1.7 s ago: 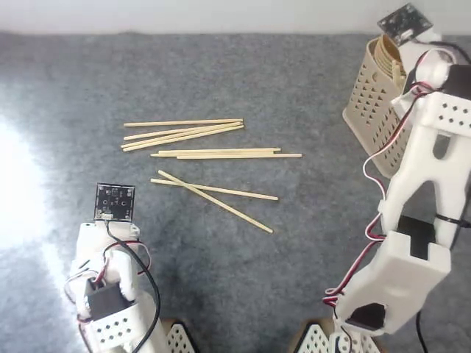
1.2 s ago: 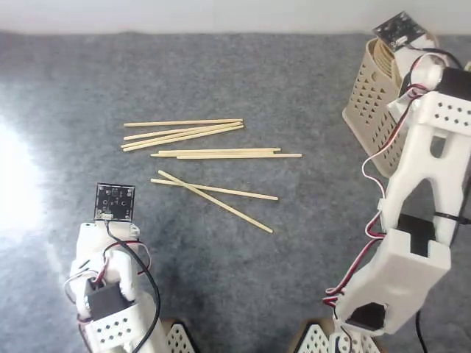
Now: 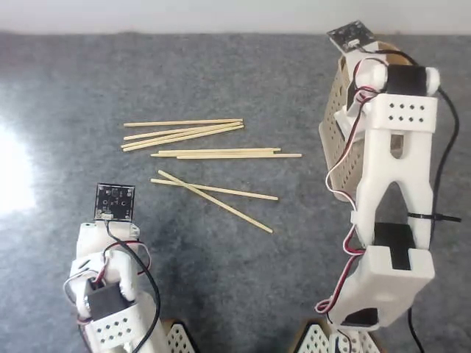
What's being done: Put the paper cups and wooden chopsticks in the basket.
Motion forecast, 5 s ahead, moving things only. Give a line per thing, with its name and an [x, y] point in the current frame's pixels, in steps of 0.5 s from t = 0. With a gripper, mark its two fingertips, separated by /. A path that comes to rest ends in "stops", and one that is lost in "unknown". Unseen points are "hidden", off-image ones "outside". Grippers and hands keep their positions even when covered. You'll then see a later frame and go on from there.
wooden chopstick: [216, 201] [216, 201] [216, 201] [216, 201] [216, 201] [216, 201] [216, 201] [216, 199] [218, 202] [255, 168] [300, 125]
wooden chopstick: [214, 189] [214, 189] [214, 189] [214, 189] [214, 189] [214, 189] [214, 189] [214, 195] [216, 202] [253, 168] [298, 124]
left gripper: [116, 215]/[122, 215] [116, 215]/[122, 215] [116, 215]/[122, 215] [128, 209]/[135, 214] [170, 190]/[177, 212] [190, 177]/[191, 208] [200, 174]/[197, 206] [205, 188]/[202, 202] [206, 197]/[204, 204] [236, 170]/[237, 176] [274, 135]/[277, 141]
right gripper: [364, 110]/[375, 103] [358, 140]/[369, 134] [352, 170]/[363, 165] [344, 191]/[353, 188] [340, 201]/[347, 199] [339, 203]/[346, 201] [339, 203]/[346, 201] [336, 203]/[343, 201] [334, 204]/[341, 201] [350, 207]/[357, 205] [371, 210]/[377, 210]

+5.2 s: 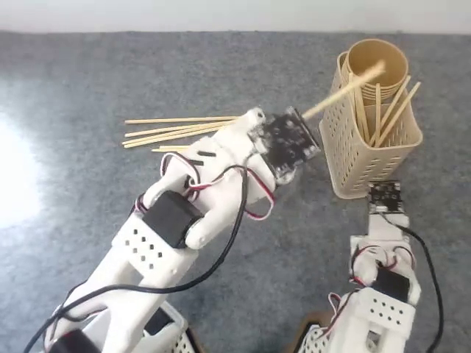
wooden chopstick: [318, 108] [388, 92] [424, 54] [391, 132] stops
wooden chopstick: [316, 106] [386, 91] [422, 53] [389, 129] stops
left gripper: [288, 121]/[293, 126] [376, 94]/[384, 101] [412, 62]/[419, 67] [400, 78]/[433, 107] [361, 144]/[380, 175] [233, 145]/[241, 179] [181, 148]/[185, 178] [183, 142]/[186, 170] [188, 135]/[191, 161] [198, 141]/[199, 165] [207, 152]/[206, 166]
right gripper: [379, 212]/[386, 212] [389, 214]/[396, 214] stops

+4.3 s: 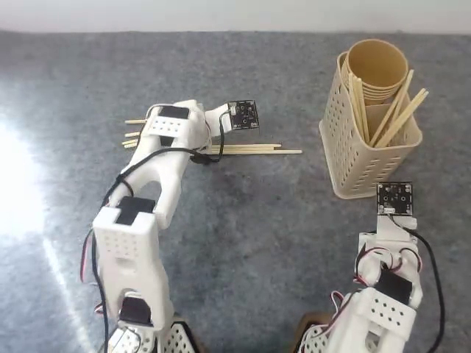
wooden chopstick: [240, 152] [240, 152] [242, 159] [255, 151] [268, 144] [317, 107] [402, 69] [429, 94] [411, 124] [396, 149] [396, 149]
left gripper: [194, 136]/[197, 163] [205, 149]/[204, 169] [210, 155]/[210, 161] [216, 149]/[216, 155] [222, 142]/[222, 149] [263, 126]/[265, 132] [358, 101]/[364, 107] [412, 98]/[419, 106] [400, 109]/[410, 124] [348, 108]/[363, 125] [227, 104]/[244, 118]
right gripper: [387, 213]/[394, 213] [387, 213]/[394, 213] [388, 213]/[394, 213] [385, 213]/[392, 213] [383, 213]/[389, 213] [382, 213]/[388, 213] [383, 213]/[389, 213] [382, 212]/[389, 212] [380, 212]/[387, 212] [380, 212]/[387, 212] [373, 209]/[380, 208]

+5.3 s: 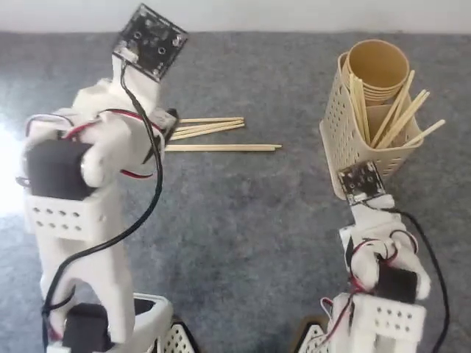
wooden chopstick: [220, 146] [220, 146] [220, 146] [220, 146] [220, 146] [220, 147] [220, 148] [221, 148] [224, 142] [238, 119] [275, 78]
wooden chopstick: [213, 149] [213, 149] [213, 149] [213, 149] [213, 149] [213, 150] [213, 150] [214, 150] [218, 143] [230, 120] [266, 76]
wooden chopstick: [184, 120] [184, 120] [184, 120] [184, 120] [184, 120] [183, 117] [182, 112] [182, 107] [181, 99] [180, 70] [166, 40]
wooden chopstick: [183, 128] [183, 128] [183, 128] [183, 128] [183, 128] [183, 124] [183, 117] [183, 111] stops
left gripper: [158, 99]/[175, 110] [137, 115]/[149, 129] [131, 113]/[141, 130] [139, 112]/[147, 131] [148, 113]/[155, 133] [151, 113]/[155, 131] [152, 113]/[155, 125] [153, 112]/[154, 119] [154, 103]/[156, 108] [151, 78]/[153, 83] [135, 66]/[140, 71]
right gripper: [361, 204]/[369, 201] [319, 190]/[328, 179] [279, 162]/[284, 144] [265, 156]/[268, 138] [258, 157]/[261, 140] [258, 156]/[260, 142] [258, 156]/[260, 146] [260, 156]/[261, 149] [269, 152]/[271, 145] [287, 138]/[289, 130] [332, 126]/[338, 120]

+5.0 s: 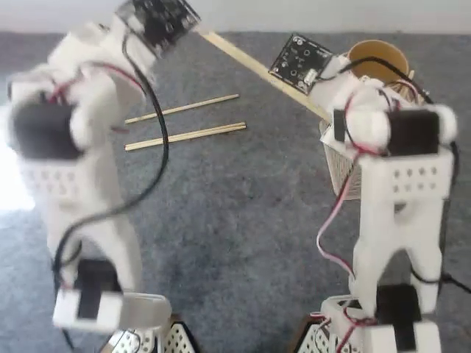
wooden chopstick: hidden hidden hidden hidden hidden [394, 157] [392, 158] [393, 146] stops
wooden chopstick: [275, 78] [314, 47] [411, 51] [401, 61] [389, 55] [391, 79] [366, 124] [359, 126] [359, 126] [359, 126] hidden
wooden chopstick: [266, 76] [306, 44] [405, 44] [396, 54] [385, 49] [386, 74] [384, 140] [393, 152] stops
wooden chopstick: [166, 40] [179, 53] [160, 63] [168, 76] [183, 88] [183, 88] [194, 91] [222, 99] [269, 76] [347, 67] [392, 62]
left gripper: [135, 66]/[140, 71] [165, 76]/[171, 79] [157, 93]/[166, 93] [165, 108]/[174, 109] [177, 118]/[185, 118] [177, 118]/[185, 118] [188, 120]/[197, 121] [213, 123]/[221, 124] [258, 96]/[266, 99] [331, 83]/[339, 88] [378, 74]/[385, 79]
right gripper: [332, 126]/[338, 120] [363, 115]/[371, 110] [399, 115]/[410, 115] [385, 120]/[400, 121] [375, 119]/[390, 120] [374, 140]/[387, 141] [375, 143]/[403, 143] [390, 131]/[418, 132] [415, 148]/[444, 149] [428, 214]/[445, 217] [423, 230]/[432, 233]

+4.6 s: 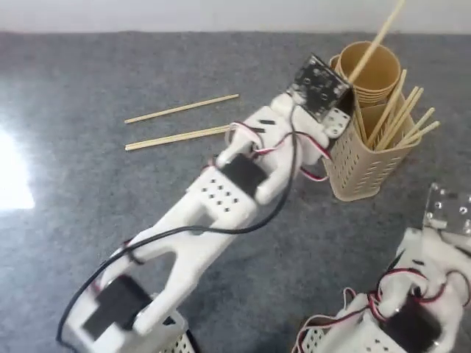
wooden chopstick: [362, 65] [400, 61] [399, 93] [388, 127] stops
left gripper: [346, 80]/[353, 85] [386, 72]/[393, 77] [394, 86]/[412, 101] [394, 108]/[420, 135] [291, 127]/[312, 153] [148, 133]/[167, 159] [116, 133]/[131, 156] [118, 105]/[132, 126] [129, 97]/[142, 116] [133, 94]/[144, 109] [135, 92]/[146, 105]
right gripper: [431, 227]/[445, 231] [421, 231]/[429, 233] [417, 231]/[425, 233] [415, 231]/[422, 232] [413, 230]/[420, 232] [413, 230]/[419, 232] [411, 230]/[418, 231] [407, 229]/[413, 230] [406, 229]/[412, 230] stops

